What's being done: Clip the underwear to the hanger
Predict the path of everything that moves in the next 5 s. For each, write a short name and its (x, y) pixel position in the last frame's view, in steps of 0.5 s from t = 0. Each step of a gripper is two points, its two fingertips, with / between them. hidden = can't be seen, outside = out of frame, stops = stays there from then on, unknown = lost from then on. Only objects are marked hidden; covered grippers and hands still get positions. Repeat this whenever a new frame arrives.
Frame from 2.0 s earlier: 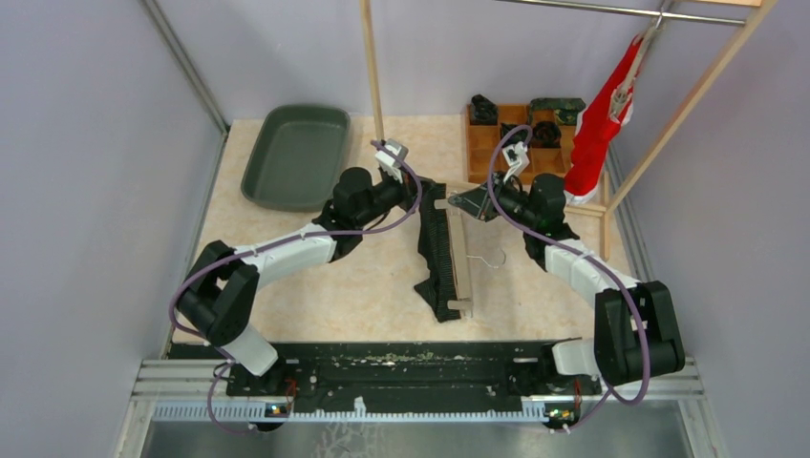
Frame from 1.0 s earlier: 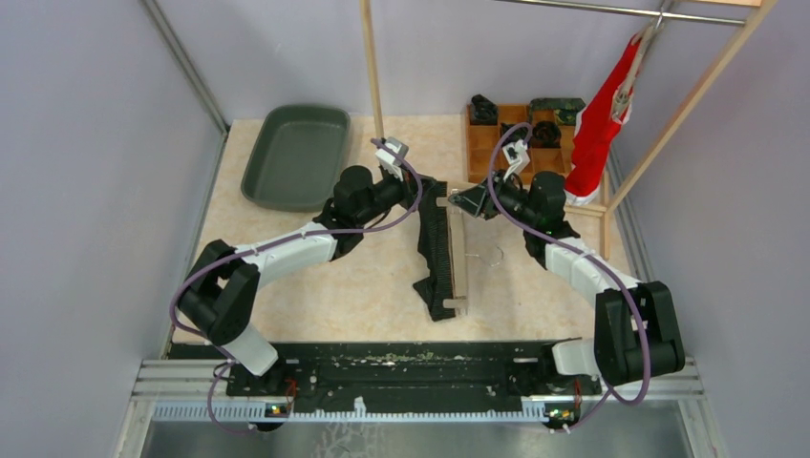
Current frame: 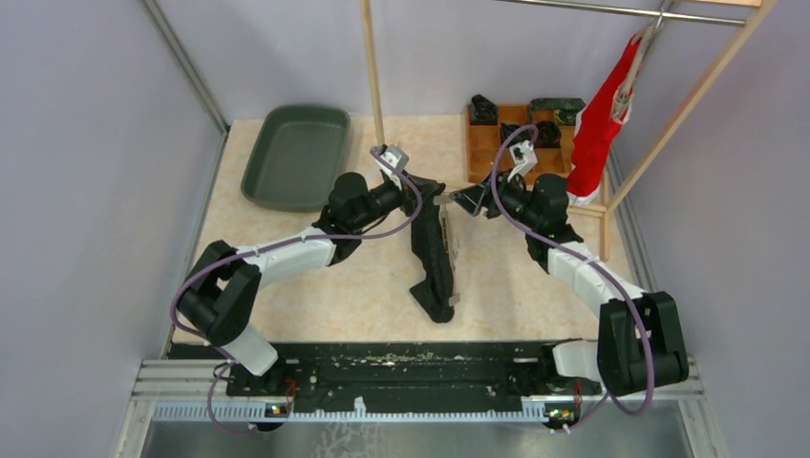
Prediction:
black underwear: (432, 252) (430, 244) (430, 243) (430, 245) (431, 243) (433, 245) (432, 244) (432, 243) (430, 243) (422, 232) (419, 230)
wooden clip hanger: (448, 249) (446, 242) (448, 242) (449, 243) (451, 241) (455, 241) (454, 240) (453, 239) (450, 237) (439, 228) (432, 226)
robot's left gripper: (437, 183)/(437, 183) (431, 174)/(431, 174) (436, 173)/(436, 173) (439, 176)/(439, 176) (437, 175)/(438, 175) (422, 163)/(440, 179) (434, 187)/(446, 200) (441, 184)/(448, 193) (446, 189)/(447, 189) (429, 180)/(429, 180) (422, 181)/(422, 181)
robot's right gripper: (451, 193)/(464, 192) (457, 217)/(472, 214) (452, 236)/(467, 231) (438, 228)/(453, 223) (439, 223)/(444, 221) (446, 224)/(452, 222) (444, 221)/(450, 219) (441, 223)/(448, 220) (441, 223)/(447, 220) (439, 212)/(458, 204) (440, 248)/(455, 237)

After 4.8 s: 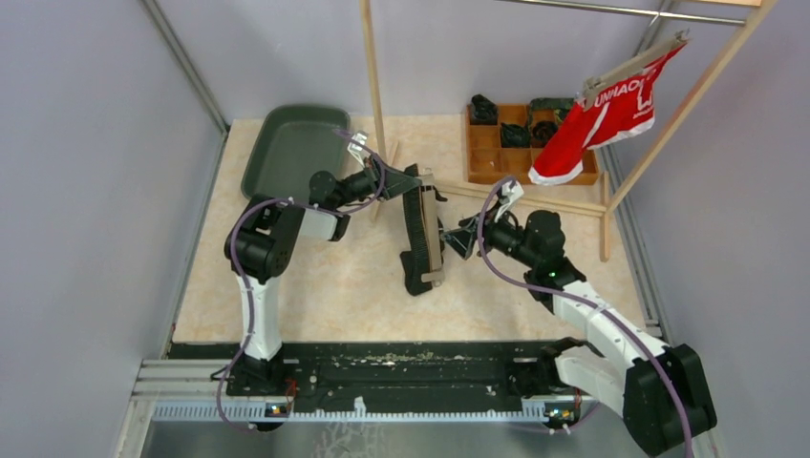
black underwear: (419, 233) (419, 224) (420, 204) (420, 195) (420, 195) (423, 196) (421, 187) (418, 177) (453, 146) (456, 97) (454, 74)
wooden clip hanger: (432, 229) (434, 221) (435, 201) (435, 190) (435, 189) (438, 190) (445, 178) (452, 166) (471, 126) (477, 69) (476, 41)
robot's left gripper: (421, 181)/(421, 181) (423, 171)/(423, 171) (420, 150)/(420, 150) (415, 135)/(415, 135) (414, 133)/(414, 133) (418, 135)/(418, 135) (419, 133)/(419, 133) (402, 133)/(397, 133) (373, 142)/(377, 150) (357, 156)/(371, 166) (356, 172)/(372, 182)
robot's right gripper: (442, 234)/(458, 222) (437, 251)/(449, 241) (443, 247)/(455, 238) (451, 232)/(459, 226) (448, 221)/(451, 216) (443, 217)/(445, 213) (441, 216)/(441, 215) (449, 207)/(450, 206) (471, 164)/(473, 164) (475, 100)/(477, 100) (467, 69)/(470, 69)

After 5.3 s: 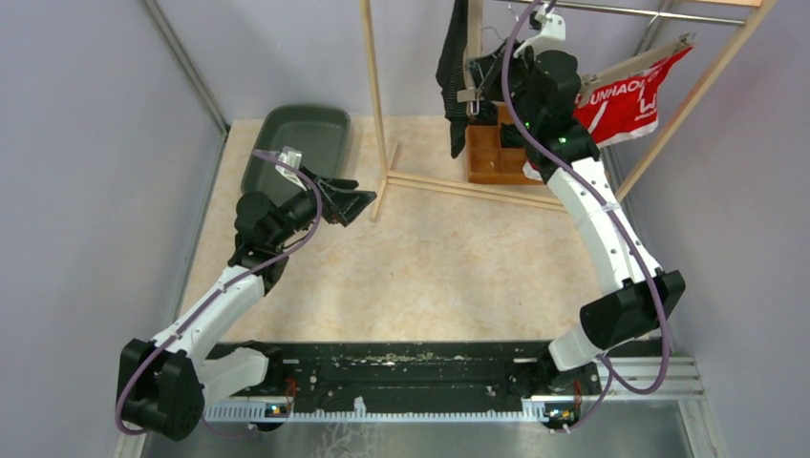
black underwear: (456, 66) (462, 51) (459, 55) (456, 57) (455, 56) (452, 53) (446, 59) (471, 99) (462, 101) (454, 100) (451, 98)
wooden clip hanger: (475, 30) (478, 15) (474, 18) (471, 20) (472, 17) (468, 13) (459, 15) (459, 33) (459, 36) stops
robot's left gripper: (358, 182)/(374, 192) (358, 183)/(374, 193) (357, 183)/(374, 194) (357, 184)/(374, 195) (355, 184)/(373, 195) (354, 183)/(371, 194) (353, 184)/(371, 195) (351, 185)/(370, 195) (334, 175)/(358, 178) (336, 170)/(361, 172) (362, 132)/(385, 139)
robot's right gripper: (469, 62)/(471, 62) (471, 41)/(474, 41) (467, 36)/(470, 36) (465, 50)/(467, 51) (468, 40)/(471, 41) (462, 39)/(464, 39) (453, 39)/(456, 40) (449, 37)/(466, 40) (479, 56)/(513, 52) (489, 92)/(525, 86) (470, 135)/(503, 130)

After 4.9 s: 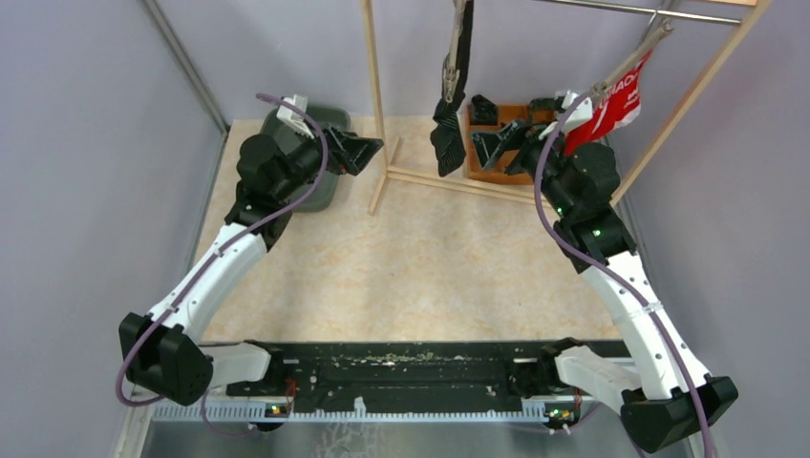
black underwear: (451, 99) (453, 94) (456, 88) (463, 84) (458, 85) (461, 84) stops
robot's left gripper: (358, 136)/(381, 142) (403, 113)/(425, 129) (421, 91)/(449, 112) (424, 77)/(455, 98) (436, 69)/(459, 84) (438, 67)/(454, 77) (438, 68)/(450, 74) stops
robot's right gripper: (471, 131)/(505, 126) (461, 160)/(491, 152) (447, 165)/(476, 154) (445, 171)/(472, 161) (440, 177)/(467, 168) (437, 181)/(463, 172) (432, 173)/(457, 163) (419, 151)/(438, 142) (425, 141)/(441, 135) (431, 144)/(432, 144) (438, 163)/(438, 163)

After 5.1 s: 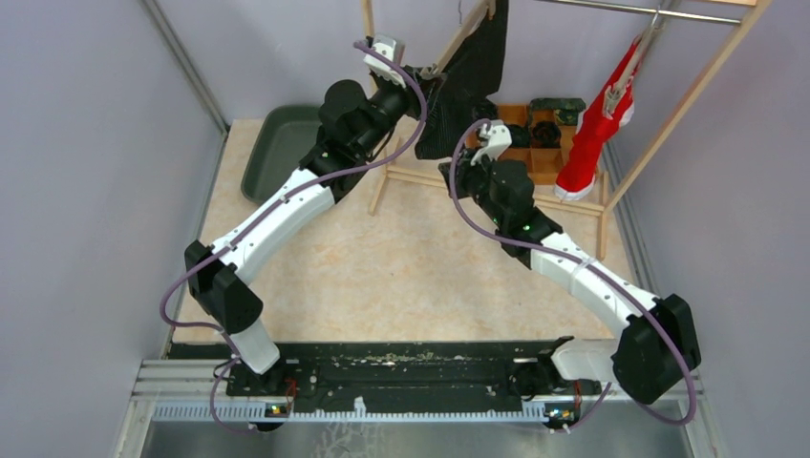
black underwear: (466, 81) (468, 80) (470, 78) (470, 78) (472, 76) (475, 76) (477, 76) (483, 80) (461, 119) (458, 123) (463, 116)
wooden clip hanger: (464, 35) (466, 36) (467, 37) (467, 37) (467, 37) (470, 37) (472, 37) (473, 37) (457, 40) (463, 45) (475, 49)
robot's right gripper: (440, 164)/(440, 164) (431, 165)/(463, 160) (422, 146)/(455, 139) (438, 141)/(442, 140) (439, 139)/(441, 138) (440, 139)/(440, 138) (440, 138)/(440, 138) (440, 139)/(440, 139) (440, 139)/(440, 139) (438, 139)/(442, 138) (439, 147)/(455, 144)

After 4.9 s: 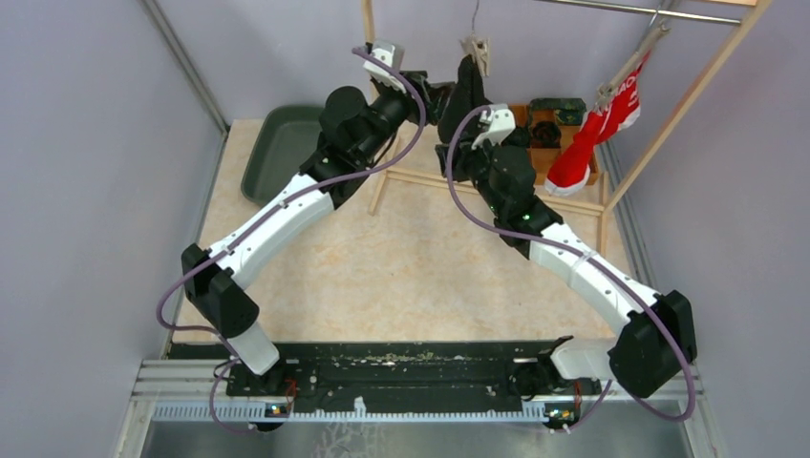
black underwear: (464, 114) (457, 128) (463, 122) (451, 124) (459, 125) (468, 125) (462, 128) (480, 124) (469, 126) (467, 121) (476, 126)
wooden clip hanger: (476, 49) (473, 47) (485, 44) (482, 45) (480, 46) (478, 48) (465, 48) (467, 46) (458, 43) stops
robot's left gripper: (429, 74)/(454, 83) (414, 112)/(442, 122) (386, 144)/(417, 150) (373, 161)/(400, 163) (372, 168)/(398, 169) (377, 173)/(402, 174) (379, 175)/(403, 175) stops
robot's right gripper: (437, 145)/(453, 143) (444, 152)/(469, 149) (439, 160)/(465, 160) (431, 142)/(456, 145) (444, 142)/(450, 144) (457, 150)/(485, 159) (448, 141)/(477, 149) (469, 149)/(498, 159) (447, 135)/(478, 140) (451, 140)/(480, 145) (434, 150)/(465, 150)

